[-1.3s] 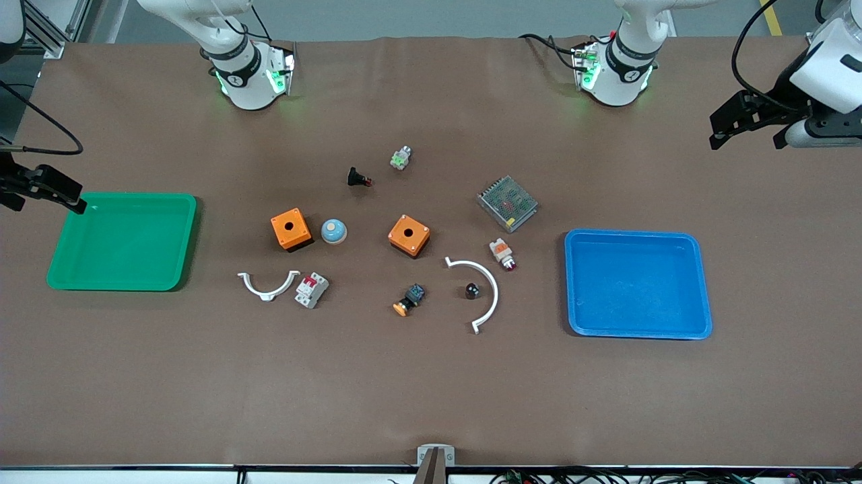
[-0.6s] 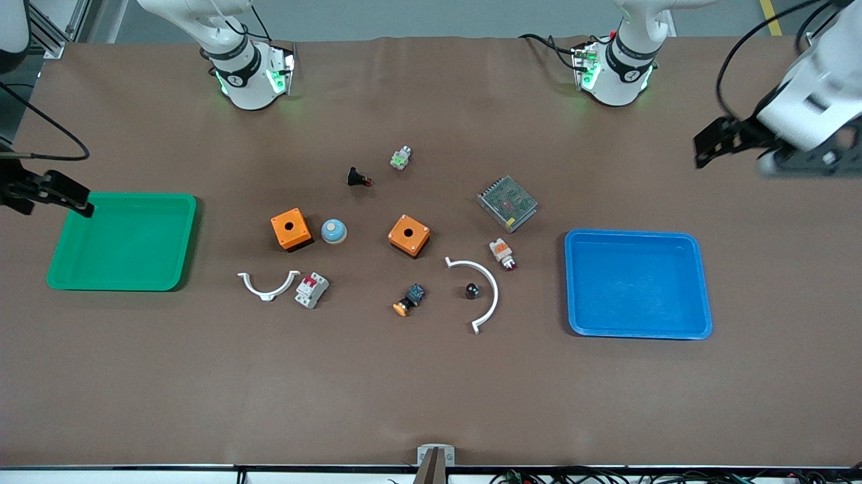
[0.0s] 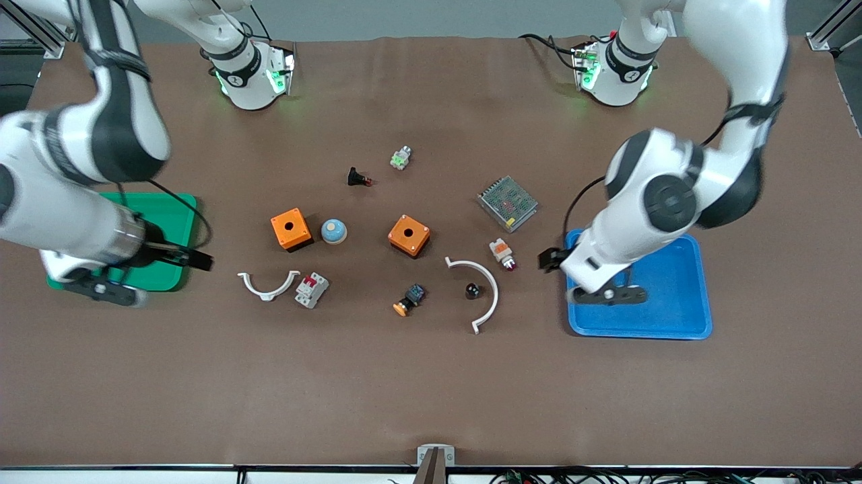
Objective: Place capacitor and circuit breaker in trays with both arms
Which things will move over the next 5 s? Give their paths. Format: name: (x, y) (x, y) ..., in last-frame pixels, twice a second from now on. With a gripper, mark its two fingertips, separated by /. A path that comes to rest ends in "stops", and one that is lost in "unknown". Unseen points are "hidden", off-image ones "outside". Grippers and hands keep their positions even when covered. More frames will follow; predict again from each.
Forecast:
white and red circuit breaker: (311, 289) (311, 289) (311, 289) (306, 288) (279, 284) (188, 272) (120, 253) (99, 240) (109, 240) (116, 241) (116, 241)
small black capacitor: (473, 290) hidden hidden hidden hidden hidden hidden hidden hidden (640, 285) (640, 285)
robot's left gripper: (547, 269)/(590, 269) (484, 286)/(517, 281) (462, 293)/(487, 290) (463, 294)/(484, 292) (465, 294)/(482, 292) (465, 298)/(478, 296) (553, 312)/(568, 308) (626, 296)/(639, 292) (638, 289)/(650, 286) (633, 295)/(662, 288) (700, 292)/(745, 285)
robot's right gripper: (168, 255)/(210, 265) (258, 271)/(292, 287) (290, 278)/(318, 298) (306, 281)/(317, 290) (270, 279)/(283, 287) (175, 273)/(192, 277) (100, 248)/(116, 247) (91, 237)/(106, 236) (103, 237)/(118, 235) (61, 239)/(100, 233) (39, 241)/(82, 235)

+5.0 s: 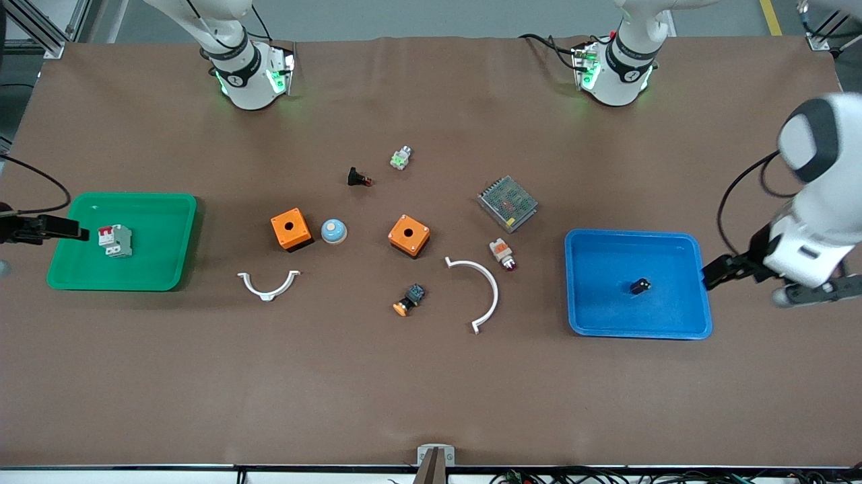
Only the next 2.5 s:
robot's left gripper: (706, 288)/(751, 281) (759, 210)/(818, 209) (740, 167)/(800, 165) (724, 162)/(783, 160) stops
robot's right gripper: (43, 240)/(85, 236) (29, 209)/(78, 207) (40, 187)/(93, 188) (36, 185)/(90, 185) (37, 186)/(90, 185) (30, 186)/(84, 185)

